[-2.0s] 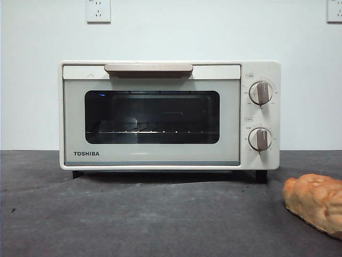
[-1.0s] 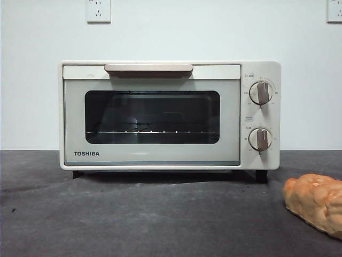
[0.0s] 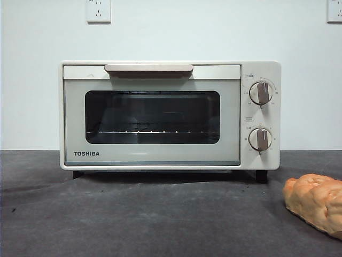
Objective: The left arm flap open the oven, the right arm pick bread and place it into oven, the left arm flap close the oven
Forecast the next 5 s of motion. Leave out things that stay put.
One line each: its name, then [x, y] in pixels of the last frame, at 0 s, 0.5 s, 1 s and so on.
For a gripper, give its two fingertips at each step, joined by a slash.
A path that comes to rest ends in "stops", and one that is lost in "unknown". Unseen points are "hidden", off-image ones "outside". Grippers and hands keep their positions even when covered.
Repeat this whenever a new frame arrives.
golden bread loaf: [317, 204] [317, 204] [317, 204] [317, 204] [317, 184] [317, 105] [320, 38] [320, 34] [319, 31] stops
oven door with glass window: [152, 115] [152, 115] [152, 115] [152, 115] [152, 115] [152, 115] [152, 115] [152, 115] [150, 117] [146, 167] [145, 179]
left gripper: outside outside outside outside outside outside [98, 29]/[102, 25] [129, 54]/[134, 51] [152, 77]/[158, 73] [152, 103]/[159, 98] [132, 60]/[139, 54]
right gripper: outside outside [314, 144]/[341, 140] [302, 189]/[336, 181] [303, 192]/[327, 185] [303, 112]/[326, 109] [309, 45]/[329, 44] [309, 40]/[330, 39] [309, 38]/[330, 37] [309, 38]/[330, 36] [306, 37]/[328, 36]

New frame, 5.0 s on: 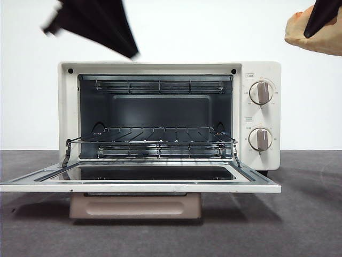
golden bread loaf: [317, 30] [269, 38] [178, 100] [177, 119] [173, 124] stops
left gripper: [131, 58]/[138, 52] [7, 40]/[14, 35] [1, 27]/[4, 24] [1, 27]/[4, 24] [1, 27]/[4, 24] [2, 30]/[7, 26] [8, 39]/[15, 33] [17, 50]/[24, 43] [15, 103]/[21, 98] [20, 168]/[26, 165] [28, 197]/[35, 194]
right gripper: [306, 37]/[328, 36] [239, 38]/[276, 44] [160, 96]/[195, 104] [161, 116]/[193, 121] [153, 109]/[196, 124] [161, 63]/[208, 85] [213, 5]/[259, 30] [243, 0]/[284, 15] [247, 0]/[287, 17] stops

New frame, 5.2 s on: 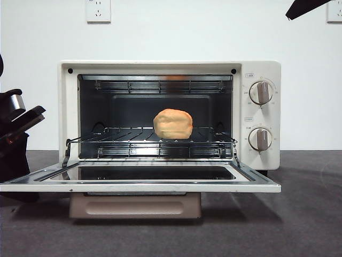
golden bread loaf: [173, 124] [175, 123] [176, 117] [175, 113] [175, 119] stops
oven door with glass window: [145, 179] [147, 176] [147, 151] [150, 117] [152, 115] stops
left gripper: [32, 202]/[38, 198] [37, 199]/[42, 194] [47, 175]/[52, 170] [58, 136]/[61, 132] [65, 106]/[68, 102] [52, 57]/[55, 53] outside outside outside outside outside
right gripper: [247, 0]/[287, 18] [247, 0]/[287, 17] [247, 0]/[287, 17] [246, 0]/[286, 17] [247, 0]/[287, 17] [245, 0]/[285, 15] [240, 0]/[281, 11] [236, 0]/[276, 7] [234, 0]/[274, 5] outside outside

